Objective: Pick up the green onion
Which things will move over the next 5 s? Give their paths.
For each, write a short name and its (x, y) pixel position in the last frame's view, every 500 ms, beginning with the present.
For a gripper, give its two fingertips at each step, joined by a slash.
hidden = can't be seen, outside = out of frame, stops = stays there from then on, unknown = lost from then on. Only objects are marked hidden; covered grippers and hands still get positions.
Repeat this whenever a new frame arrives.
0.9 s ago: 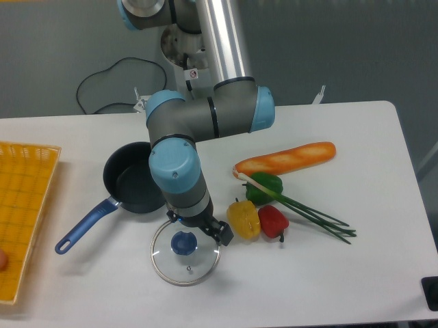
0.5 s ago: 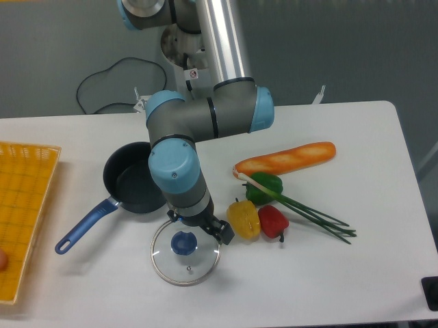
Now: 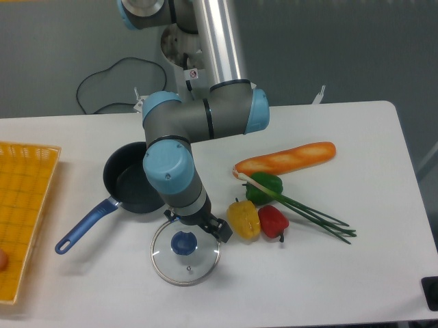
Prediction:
gripper: (221, 238)/(190, 219) (221, 237)/(190, 220) (221, 235)/(190, 217) (225, 237)/(201, 211) (232, 232)/(221, 199) (244, 209)/(238, 175) (244, 204)/(241, 170) (250, 191)/(250, 161) (250, 189)/(250, 159) (247, 188)/(247, 162) (247, 189)/(247, 163)

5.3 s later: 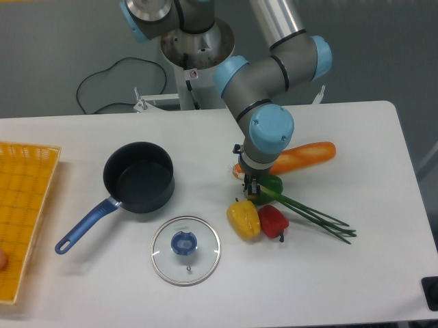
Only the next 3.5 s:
green onion: (298, 207) (298, 207) (298, 202) (299, 193) (300, 182) (308, 166) (291, 162) (275, 163)
gripper: (248, 190)/(247, 163) (247, 188)/(246, 165) (245, 184)/(244, 172) (247, 184)/(246, 175) (251, 187)/(249, 179) (261, 172)/(258, 165) (237, 176)/(234, 170) (229, 179)/(226, 173)

